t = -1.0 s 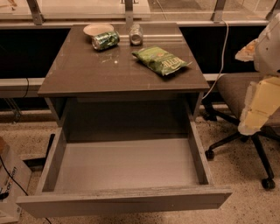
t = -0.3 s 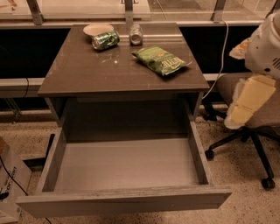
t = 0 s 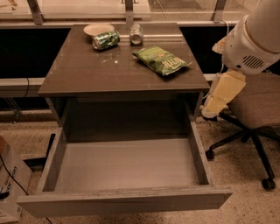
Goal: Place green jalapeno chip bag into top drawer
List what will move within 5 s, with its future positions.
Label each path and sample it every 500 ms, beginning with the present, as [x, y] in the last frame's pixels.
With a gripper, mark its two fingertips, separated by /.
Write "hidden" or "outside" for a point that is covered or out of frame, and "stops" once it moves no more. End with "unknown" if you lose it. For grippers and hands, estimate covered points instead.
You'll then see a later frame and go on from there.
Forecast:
green jalapeno chip bag: [161, 60] [161, 60] [161, 60] [161, 60] [161, 60] [161, 60] [161, 60] [159, 59] [158, 59] [158, 63] [157, 70]
robot gripper with yellow fingers: [208, 115]/[214, 49] [193, 101]/[203, 39] [192, 101]/[202, 39] [177, 87]/[194, 39] [163, 73]/[186, 38] [156, 73]/[178, 42] [150, 73]/[172, 47] [155, 70]/[170, 53] [160, 67]/[167, 59] [162, 68]/[165, 63] [163, 71]/[166, 66]

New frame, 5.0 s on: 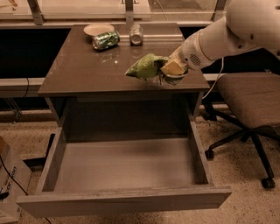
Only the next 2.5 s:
green jalapeno chip bag: [157, 70] [148, 96] [139, 123] [132, 144] [131, 154] [132, 155]
robot gripper with yellow fingers: [163, 71]/[166, 66] [154, 96]/[157, 91] [145, 122]/[147, 116] [138, 142]/[140, 136] [136, 153]/[138, 147] [136, 154]/[138, 147]

